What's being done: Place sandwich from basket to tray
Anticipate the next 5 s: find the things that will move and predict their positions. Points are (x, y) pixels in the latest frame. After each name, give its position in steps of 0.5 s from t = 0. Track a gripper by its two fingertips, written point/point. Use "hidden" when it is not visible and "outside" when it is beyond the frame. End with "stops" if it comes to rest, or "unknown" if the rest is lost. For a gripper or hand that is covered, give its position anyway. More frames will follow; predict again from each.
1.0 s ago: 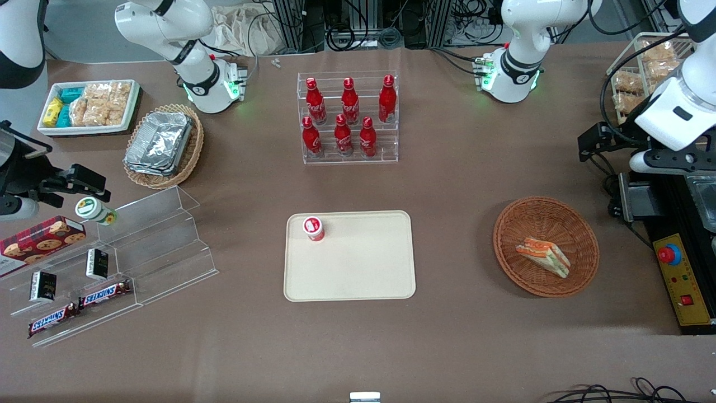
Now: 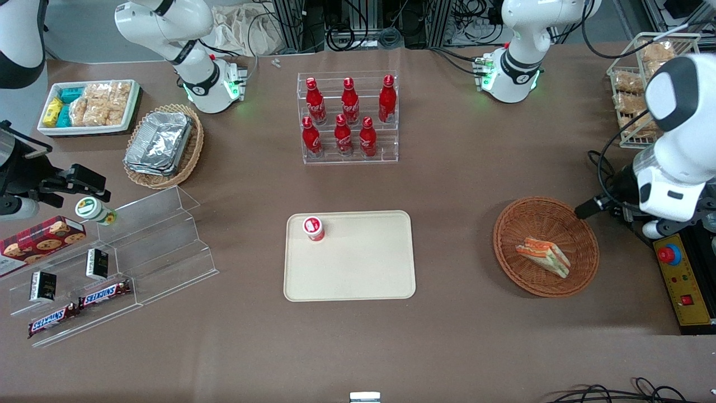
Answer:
wrapped triangular sandwich: (545, 256) (545, 256) (545, 256) (545, 256) (546, 252) (548, 244) (543, 221) (479, 216) (427, 236) (402, 251) (395, 258)
gripper: (579, 217)/(610, 200) (559, 259)/(566, 230) (549, 264)/(554, 235) (543, 268)/(548, 241) (544, 264)/(546, 254) (549, 248)/(551, 242) (539, 219)/(544, 214) (477, 203)/(484, 200) (409, 224)/(416, 222) (389, 240)/(395, 239) (388, 245)/(394, 245)

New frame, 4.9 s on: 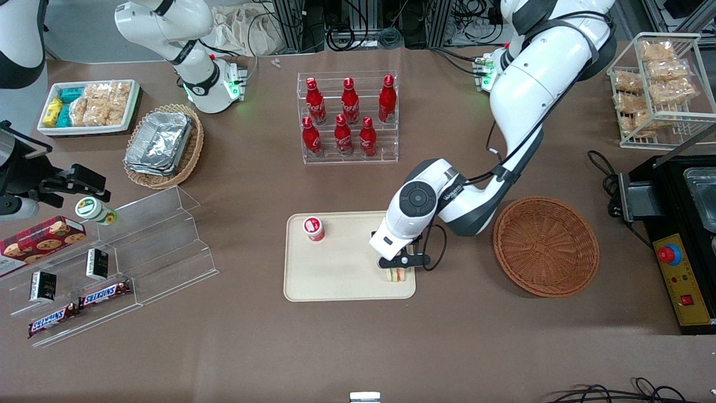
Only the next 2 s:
gripper: (388, 245)/(394, 244) (387, 252)/(402, 251) (408, 258)/(443, 251) (486, 237)/(525, 225) (550, 210)/(593, 206)

